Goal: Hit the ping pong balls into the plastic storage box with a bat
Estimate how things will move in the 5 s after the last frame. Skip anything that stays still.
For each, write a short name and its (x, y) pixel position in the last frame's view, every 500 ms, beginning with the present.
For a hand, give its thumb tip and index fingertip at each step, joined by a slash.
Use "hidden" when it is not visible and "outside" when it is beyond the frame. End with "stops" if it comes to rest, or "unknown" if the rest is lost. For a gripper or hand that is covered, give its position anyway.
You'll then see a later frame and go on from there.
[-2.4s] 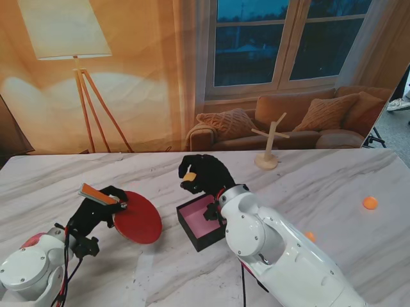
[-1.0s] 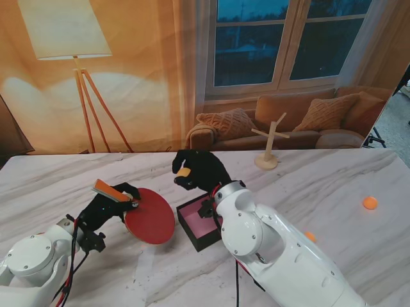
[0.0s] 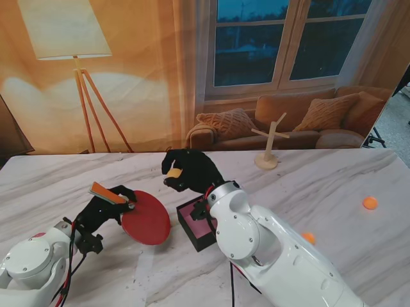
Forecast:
red ping pong bat: (137, 213) (140, 209) (136, 210) (131, 211) (126, 211) (128, 209) (130, 208) (129, 208) stops
orange ping pong ball: (174, 175) (188, 221) (208, 207) (201, 216) stops
left robot hand: (132, 206)/(135, 200) (134, 203)/(136, 196) (131, 203)/(133, 196) (125, 205)/(127, 198) (120, 206)/(123, 199) (122, 204)/(124, 197) (123, 203)/(126, 196) (122, 203)/(125, 196) stops
right robot hand: (165, 182)/(165, 173) (160, 193)/(157, 179) (165, 189)/(163, 174) (201, 186)/(201, 170) (246, 188)/(247, 172) (281, 201)/(283, 185) (298, 216)/(300, 199) (301, 230)/(302, 214) (299, 239)/(299, 224) (299, 243)/(299, 229) (301, 243)/(300, 230)

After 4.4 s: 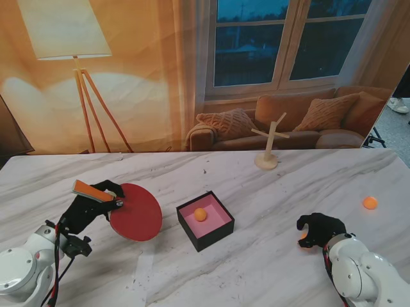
orange ping pong ball: (307, 239) (307, 239) (309, 239) (310, 239) hidden hidden hidden hidden hidden hidden (264, 190)
right robot hand: (299, 242)/(299, 228) (300, 243)/(300, 230) (304, 243)/(303, 232) (306, 244)/(305, 235) (308, 245)/(306, 236) (308, 244)/(307, 235) (309, 241)/(308, 233) (308, 237)/(306, 229) (294, 222)/(292, 214) (280, 208)/(278, 199) (258, 196)/(256, 187)

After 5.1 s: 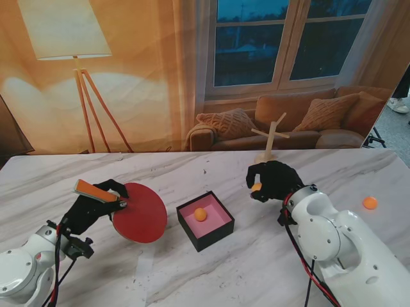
red ping pong bat: (131, 209) (131, 212) (126, 219) (129, 214) (136, 209) (138, 209) (135, 211) (135, 209) (137, 208) (134, 209) (136, 205)
orange ping pong ball: (258, 189) (228, 182) (201, 177) (190, 174) (184, 171) (179, 169) (169, 169) (163, 175) hidden (213, 215) (214, 216)
left robot hand: (124, 204)/(127, 196) (124, 207)/(128, 200) (119, 213)/(122, 206) (122, 209)/(125, 202) (130, 201)/(132, 195) (131, 202)/(134, 196) (129, 204)/(131, 198) (128, 202)/(131, 197) (131, 201)/(133, 195) (127, 202)/(130, 196) (130, 198)/(132, 192)
right robot hand: (252, 195)/(250, 186) (222, 189)/(219, 180) (194, 184)/(192, 175) (184, 181)/(181, 171) (177, 178)/(175, 169) (172, 176)/(169, 166) (161, 176)/(159, 167) (155, 181)/(153, 172) (158, 179)/(155, 166) (181, 177)/(178, 163) (237, 168)/(237, 153)

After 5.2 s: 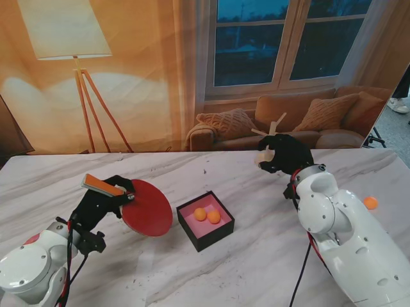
red ping pong bat: (136, 203) (145, 203) (154, 203) (158, 204) (159, 206) (160, 207) (160, 207) (160, 207) (159, 207) (157, 207) (153, 209)
left robot hand: (131, 196)/(133, 191) (140, 196)/(142, 190) (150, 195)/(152, 190) (154, 197)/(156, 191) (155, 198)/(157, 192) (156, 198)/(158, 193) (156, 199)/(158, 193) (156, 199)/(158, 194) (154, 199)/(156, 194) (153, 199)/(156, 194) (148, 201)/(151, 196)
right robot hand: (260, 165)/(261, 149) (291, 170)/(293, 156) (311, 177)/(314, 163) (327, 183)/(331, 169) (339, 190)/(343, 176) (347, 197)/(352, 185) (348, 200)/(354, 190) (347, 203)/(355, 195) (345, 204)/(354, 196) (338, 198)/(344, 189) (313, 185)/(314, 177)

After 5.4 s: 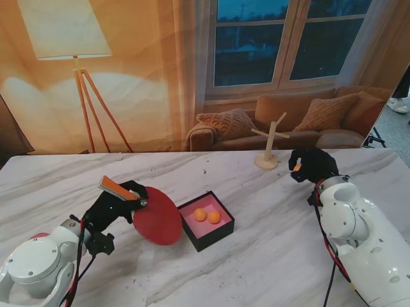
red ping pong bat: (149, 210) (143, 215) (135, 221) (131, 225) (132, 224) (133, 223) (135, 221) (139, 218) (142, 216) (141, 216) (139, 216)
orange ping pong ball: (299, 169) (259, 167) (218, 177) (191, 192) (181, 196) (175, 196) (167, 188) (163, 186) (163, 189) hidden hidden
left robot hand: (144, 203)/(147, 197) (138, 207)/(141, 201) (131, 213)/(134, 207) (127, 217)/(130, 210) (127, 217)/(131, 211) (128, 217)/(131, 210) (130, 214)/(132, 208) (133, 211)/(136, 205) (136, 209)/(138, 203) (135, 210)/(137, 203) (132, 210)/(135, 204)
right robot hand: (292, 175)/(291, 168) (252, 173)/(250, 166) (211, 184)/(208, 178) (183, 200)/(181, 193) (173, 204)/(170, 198) (167, 203)/(165, 197) (159, 196)/(156, 190) (155, 194)/(153, 187) (155, 192)/(152, 185) (155, 192)/(152, 182) (166, 191)/(163, 180)

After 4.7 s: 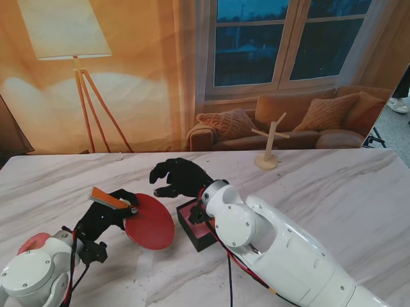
red ping pong bat: (141, 217) (137, 216) (131, 215) (123, 214) (116, 215) (115, 211) (120, 203) (122, 200) (120, 199) (117, 199) (114, 202)
left robot hand: (135, 210)/(137, 204) (131, 210)/(133, 203) (125, 209)/(127, 202) (120, 209)/(121, 201) (112, 210)/(114, 203) (110, 205)/(112, 198) (117, 197)/(119, 190) (120, 193)/(121, 187) (118, 192)/(114, 174) (114, 191)/(106, 181) (110, 194)/(99, 190)
right robot hand: (155, 193)/(152, 182) (175, 190)/(172, 179) (199, 189)/(197, 178) (223, 189)/(223, 178) (238, 189)/(238, 179) (245, 191)/(247, 180) (250, 199)/(253, 189) (249, 200)/(252, 191) (248, 202)/(251, 193) (245, 204)/(248, 196) (243, 204)/(246, 197)

